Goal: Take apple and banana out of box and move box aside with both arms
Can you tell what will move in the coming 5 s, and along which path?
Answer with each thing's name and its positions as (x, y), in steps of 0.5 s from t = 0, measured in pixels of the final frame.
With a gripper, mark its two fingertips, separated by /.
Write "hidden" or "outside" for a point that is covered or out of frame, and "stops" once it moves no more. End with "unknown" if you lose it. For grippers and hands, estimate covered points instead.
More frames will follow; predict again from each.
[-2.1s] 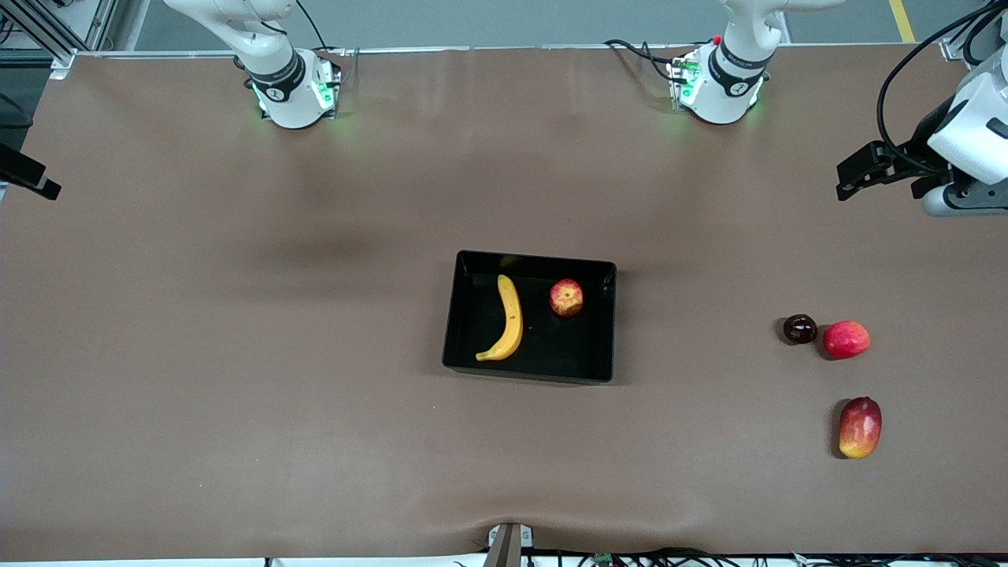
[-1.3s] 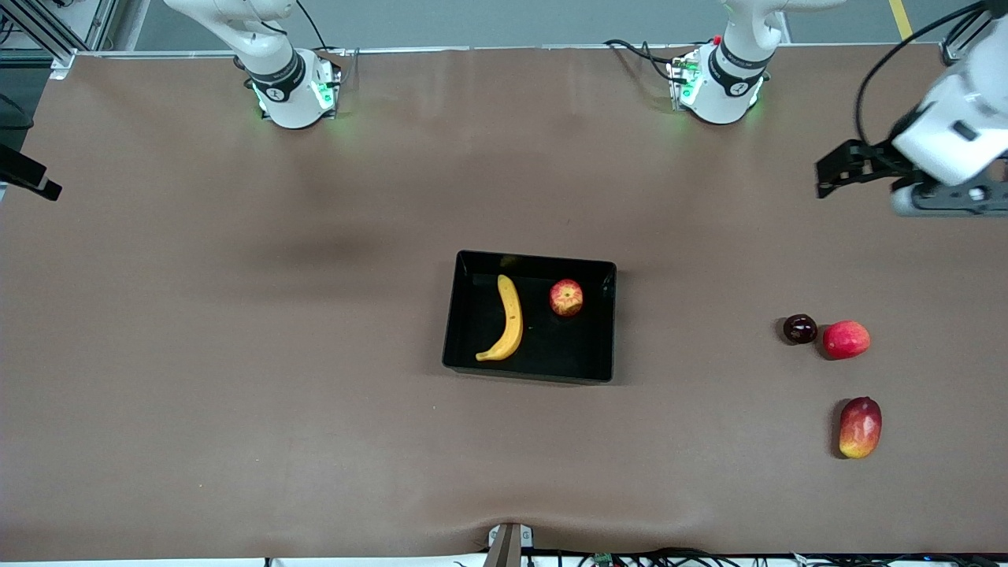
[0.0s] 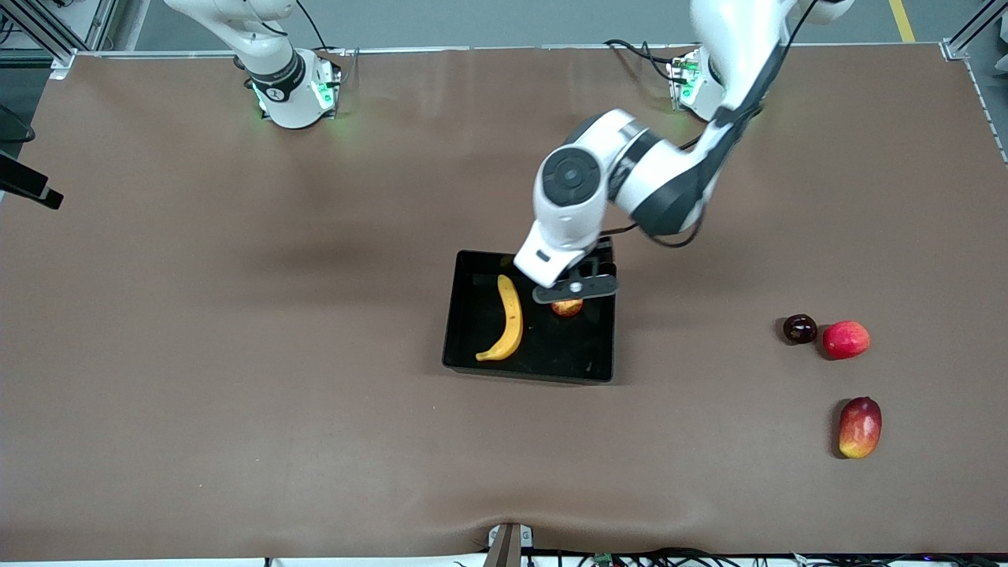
red-yellow apple: (565, 298) (565, 298) (565, 298) (566, 298) (614, 323) (688, 339) hidden hidden (753, 369) stops
robot's left gripper: (546, 268)/(593, 261) (545, 284)/(587, 276) (550, 291)/(591, 283) (553, 296)/(582, 291) (608, 319)/(644, 314) (727, 347)/(764, 346) (747, 363)/(780, 361) (743, 367)/(789, 364) (677, 350)/(728, 350) (519, 289)/(564, 292) (500, 303)/(542, 302)
robot's right gripper: outside/(59, 203) outside/(59, 203) outside/(56, 205) outside/(56, 208) (19, 214)/(75, 223) (33, 222)/(88, 231) (47, 232)/(100, 241) (52, 234)/(106, 242) stops

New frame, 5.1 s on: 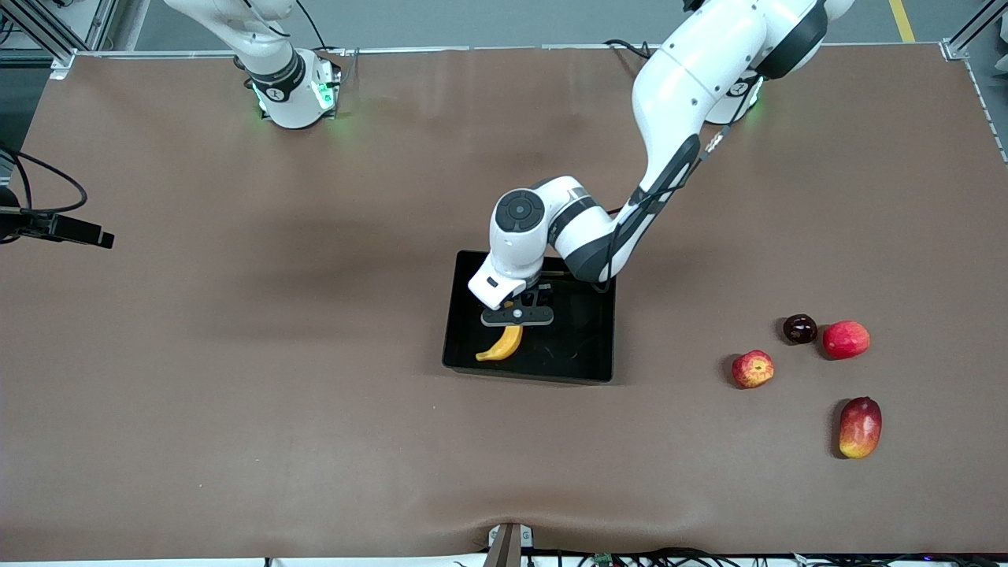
yellow banana: (506, 320) (506, 320) (515, 323) (525, 327) (632, 353) (754, 382) (789, 415) stops
black box: (529, 317) (529, 317) (529, 317) (529, 317) (529, 317) (529, 317) (529, 317) (529, 317) (496, 322) (456, 327) (372, 324)
robot's left gripper: (497, 303)/(538, 302) (499, 308)/(530, 308) (504, 313)/(520, 314) (522, 311)/(539, 310) (659, 353)/(679, 354) (771, 376)/(790, 382) (799, 411)/(818, 418) (812, 409)/(830, 416) (802, 405)/(834, 416) (809, 418)/(864, 431) (855, 388)/(924, 402)
robot's right gripper: (57, 234)/(110, 241) (65, 232)/(118, 239) (95, 233)/(145, 242) (157, 239)/(206, 246) (284, 275)/(332, 283) (378, 294)/(424, 302) (433, 312)/(467, 315) (450, 314)/(453, 314) (437, 319)/(439, 320) (368, 324)/(370, 325) (253, 337)/(255, 337)

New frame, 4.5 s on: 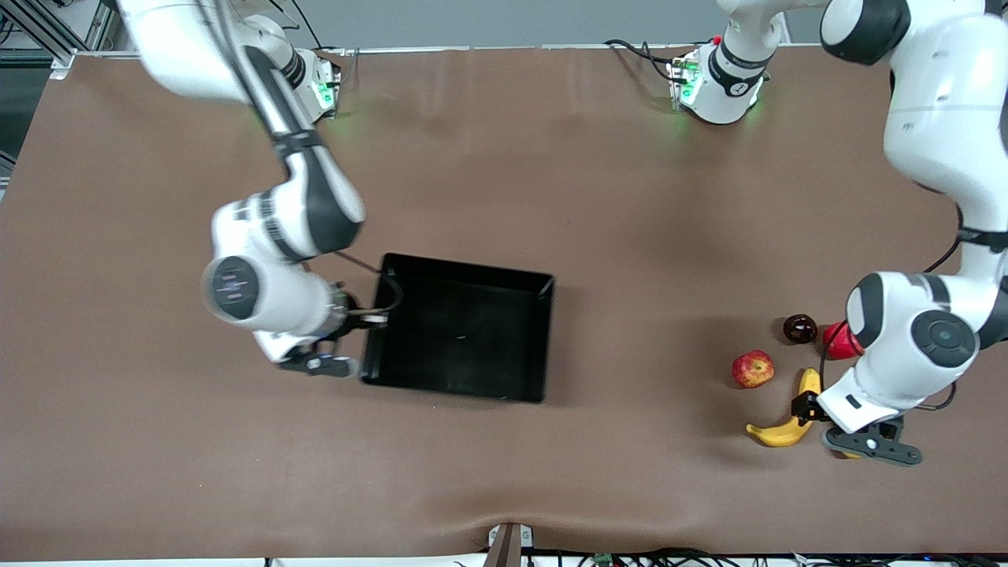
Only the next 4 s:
black box: (460, 328) (376, 324) (292, 321) (221, 318) stops
robot's left gripper: (808, 418)/(862, 431) (852, 390)/(920, 403) (871, 328)/(944, 329) (872, 239)/(949, 235) (871, 212)/(945, 207) (868, 204)/(941, 199) (859, 206)/(932, 202) (862, 218)/(935, 214) (870, 221)/(943, 216)
robot's right gripper: (373, 323)/(375, 324) (259, 337)/(261, 337) (155, 323)/(157, 323) (141, 320)/(143, 320) (147, 317)/(151, 317) (90, 353)/(121, 344) (13, 370)/(74, 347) (39, 283)/(100, 278) (23, 190)/(88, 191)

